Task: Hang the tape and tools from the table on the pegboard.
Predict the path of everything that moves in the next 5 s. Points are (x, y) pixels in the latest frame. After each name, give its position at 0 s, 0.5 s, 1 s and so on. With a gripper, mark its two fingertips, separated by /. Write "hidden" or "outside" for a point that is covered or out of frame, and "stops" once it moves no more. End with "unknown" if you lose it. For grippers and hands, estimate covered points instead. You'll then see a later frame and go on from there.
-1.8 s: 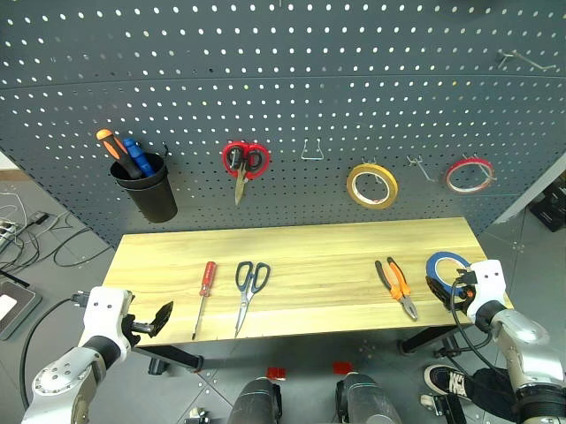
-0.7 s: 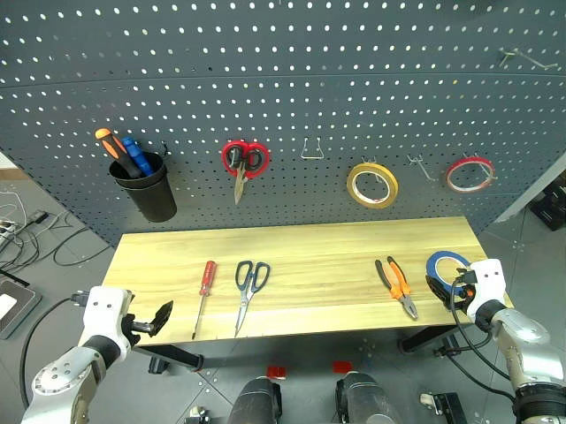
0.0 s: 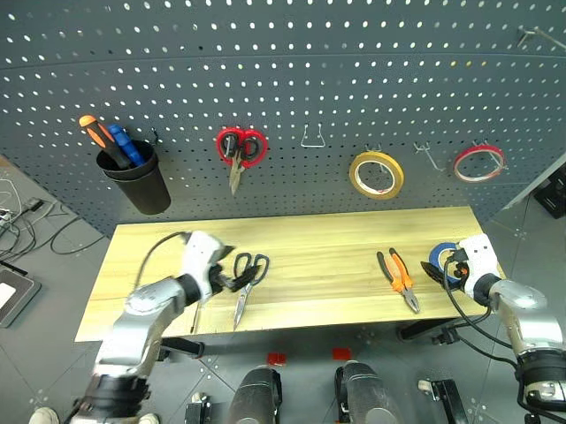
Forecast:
blue tape roll: (451, 263) (449, 249) (451, 242) (452, 235) (448, 218) (443, 201) (438, 184) (424, 167) (403, 164) (405, 160) (412, 156)
orange and black pliers: (399, 279) (396, 266) (395, 260) (395, 255) (394, 257) (392, 264) (391, 270) (388, 273) (384, 272) (386, 269) (389, 266)
blue-handled scissors: (247, 285) (237, 283) (232, 277) (227, 271) (229, 273) (234, 280) (239, 287) (238, 290) (234, 291) (234, 288) (236, 284)
red-handled screwdriver: (201, 290) (191, 284) (187, 280) (183, 276) (185, 278) (189, 284) (194, 291) (193, 294) (189, 296) (189, 294) (189, 290)
left gripper: (261, 266)/(236, 247) (351, 254)/(337, 221) (363, 253)/(352, 219) (374, 252)/(367, 217) (370, 244)/(358, 209) (359, 235)/(340, 201) (348, 225)/(322, 193) (349, 215)/(322, 184) (348, 210)/(320, 181) (332, 235)/(309, 205) (314, 268)/(295, 237)
right gripper: (421, 262)/(452, 253) (417, 261)/(445, 243) (422, 248)/(442, 236) (428, 235)/(438, 230) (426, 226)/(433, 220) (417, 217)/(425, 210) (409, 208)/(417, 199) (397, 194)/(406, 184) (385, 200)/(401, 181) (377, 216)/(399, 198) (371, 233)/(399, 219)

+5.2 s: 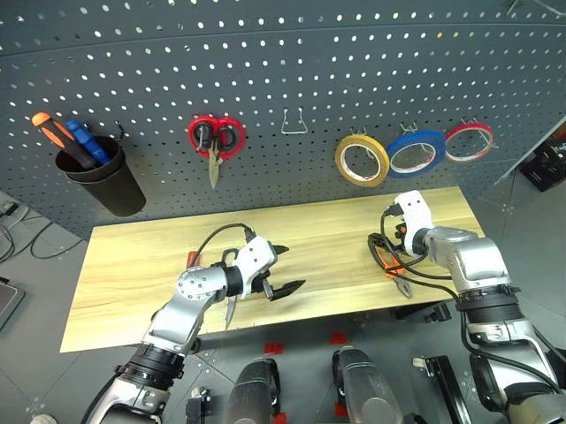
blue tape roll: (415, 154) (420, 147) (418, 146) (420, 143) (420, 143) (429, 143) (438, 157) (438, 166) (431, 168) stops
orange and black pliers: (391, 265) (391, 261) (392, 259) (393, 258) (386, 247) (351, 204) (335, 115) (340, 71) (327, 93) (322, 115) (322, 123)
blue-handled scissors: (236, 283) (232, 279) (232, 277) (231, 275) (230, 275) (235, 273) (242, 275) (246, 276) stops
red-handled screwdriver: (189, 288) (186, 285) (186, 282) (185, 280) (184, 280) (186, 277) (195, 278) (199, 281) (200, 283) hidden hidden
left gripper: (306, 281)/(289, 249) (312, 281)/(294, 250) (314, 280)/(296, 249) (316, 281)/(297, 248) (314, 275)/(295, 242) (290, 269)/(260, 238) (258, 224)/(215, 202) (264, 178)/(215, 155) (275, 174)/(227, 154) (276, 176)/(231, 156) (276, 183)/(232, 163)
right gripper: (369, 240)/(399, 228) (367, 239)/(398, 230) (370, 234)/(395, 228) (376, 231)/(391, 227) (363, 221)/(383, 217) (332, 192)/(357, 177) (315, 102)/(353, 81) (316, 48)/(360, 31) (306, 86)/(343, 60) (302, 107)/(337, 88) (305, 128)/(343, 105)

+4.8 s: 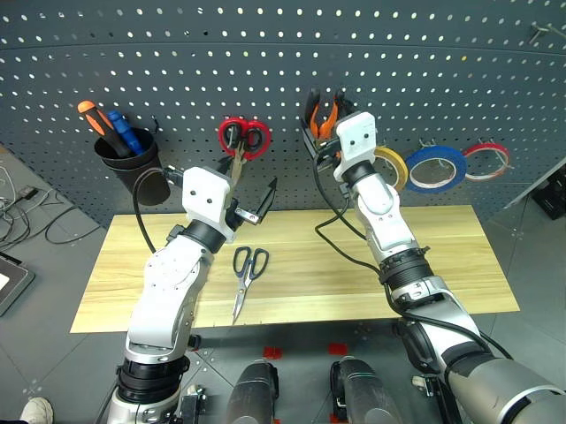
blue tape roll: (435, 170) (434, 170) (433, 166) (436, 152) (439, 145) (441, 141) (437, 145) (431, 156) (428, 164) (425, 168) (428, 169)
orange and black pliers: (323, 124) (321, 122) (321, 116) (319, 99) (316, 90) (314, 84) (313, 91) (314, 106) (316, 116) (315, 120) (315, 122)
blue-handled scissors: (247, 279) (246, 280) (247, 277) (243, 271) (242, 268) (244, 266) (246, 241) (249, 202) (235, 174) (231, 167) (241, 155)
red-handled screwdriver: hidden hidden (199, 281) (195, 274) (192, 271) (191, 269) (192, 272) (195, 279) hidden hidden hidden
left gripper: (277, 177)/(232, 157) (275, 192)/(232, 172) (263, 238)/(223, 229) (263, 279)/(218, 273) (256, 285)/(224, 280) (248, 283)/(232, 279) (243, 259)/(235, 257) (241, 221)/(234, 219) (226, 197)/(219, 195) (224, 193)/(216, 191) (240, 201)/(198, 185)
right gripper: (301, 118)/(341, 98) (310, 143)/(347, 115) (312, 247)/(325, 207) (310, 295)/(310, 249) (308, 298)/(307, 252) (306, 294)/(307, 249) (307, 268)/(315, 223) (310, 226)/(328, 181) (308, 216)/(327, 171) (310, 212)/(331, 168) (310, 211)/(332, 168)

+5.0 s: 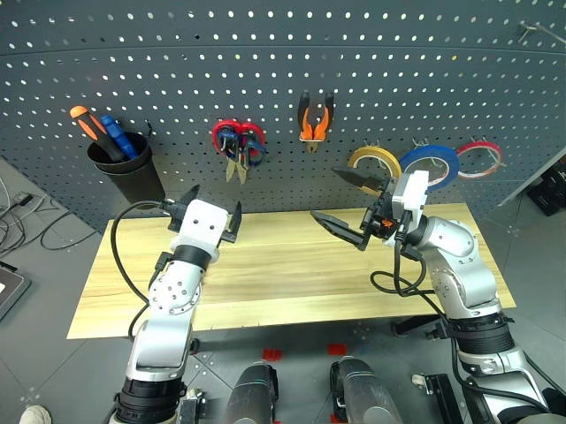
blue tape roll: (428, 169) (424, 168) (433, 155) (440, 139) (441, 134) (440, 139) (435, 156) (431, 167) (429, 166) (425, 169) (422, 172)
orange and black pliers: (315, 122) (312, 122) (316, 103) (313, 82) (311, 76) (313, 80) (318, 102) (319, 116) (316, 117) (315, 121) (315, 125)
blue-handled scissors: (241, 155) (235, 157) (228, 143) (217, 125) (216, 120) (219, 124) (232, 141) (238, 151) (234, 152) (237, 154) (241, 158)
red-handled screwdriver: hidden hidden (193, 276) (188, 269) (183, 268) hidden (133, 115) (110, 83) (105, 86) (125, 117) (138, 134)
left gripper: (240, 201)/(198, 185) (223, 246)/(170, 244) (189, 254)/(140, 252) (205, 245)/(161, 242) (197, 241)/(178, 239) (199, 232)/(187, 230) (169, 144)/(149, 140) (118, 63)/(96, 60) (109, 57)/(86, 57) (137, 74)/(89, 77) (213, 137)/(155, 134)
right gripper: (310, 211)/(332, 168) (302, 250)/(320, 204) (281, 262)/(291, 216) (274, 261)/(285, 215) (273, 258)/(285, 214) (276, 247)/(290, 204) (277, 221)/(294, 176) (276, 203)/(296, 158) (278, 200)/(298, 157) (282, 206)/(301, 160) (288, 215)/(310, 173)

